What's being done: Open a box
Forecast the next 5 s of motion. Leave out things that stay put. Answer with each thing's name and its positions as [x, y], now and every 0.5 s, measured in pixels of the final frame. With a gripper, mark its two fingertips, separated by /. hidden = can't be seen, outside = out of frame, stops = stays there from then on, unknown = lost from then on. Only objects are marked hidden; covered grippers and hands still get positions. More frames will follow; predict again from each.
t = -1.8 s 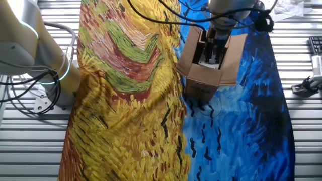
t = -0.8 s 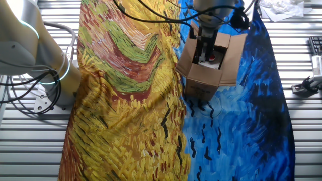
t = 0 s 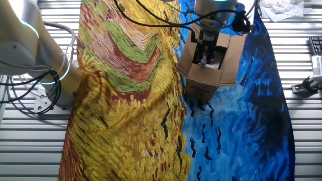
gripper: [204, 64]/[204, 64] [204, 67]/[204, 67] [204, 69]/[204, 69] [204, 69]/[204, 69] [204, 69]/[204, 69] [204, 69]/[204, 69] [203, 70]/[203, 70] [202, 72]/[202, 72] [200, 76]/[200, 76] [195, 82]/[195, 82] [194, 87]/[194, 87]

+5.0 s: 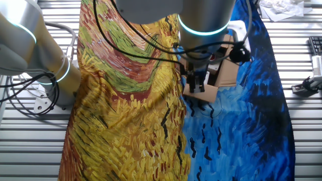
gripper: [194, 89]/[194, 89] [196, 90]/[196, 90] [197, 90]/[197, 90] [197, 89]/[197, 89] [198, 79]/[198, 79] [208, 69]/[208, 69] [211, 60]/[211, 60] [210, 61]/[210, 61] [210, 60]/[210, 60] [210, 61]/[210, 61] [212, 58]/[212, 58]

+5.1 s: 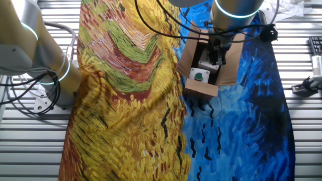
gripper: [212, 59]/[212, 59] [212, 57]/[212, 57] [215, 53]/[215, 53] [217, 50]/[217, 50] [219, 46]/[219, 46] [220, 43]/[220, 43] [220, 39]/[220, 39] [219, 35]/[219, 35] [219, 29]/[219, 29] [218, 25]/[218, 25] [217, 25]/[217, 25]

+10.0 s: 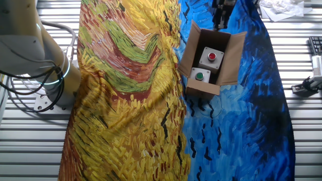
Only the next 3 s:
gripper: [215, 30]/[215, 30] [215, 31]/[215, 31] [215, 30]/[215, 30] [213, 20]/[213, 20] [207, 25]/[207, 25] [201, 33]/[201, 33] [201, 35]/[201, 35]

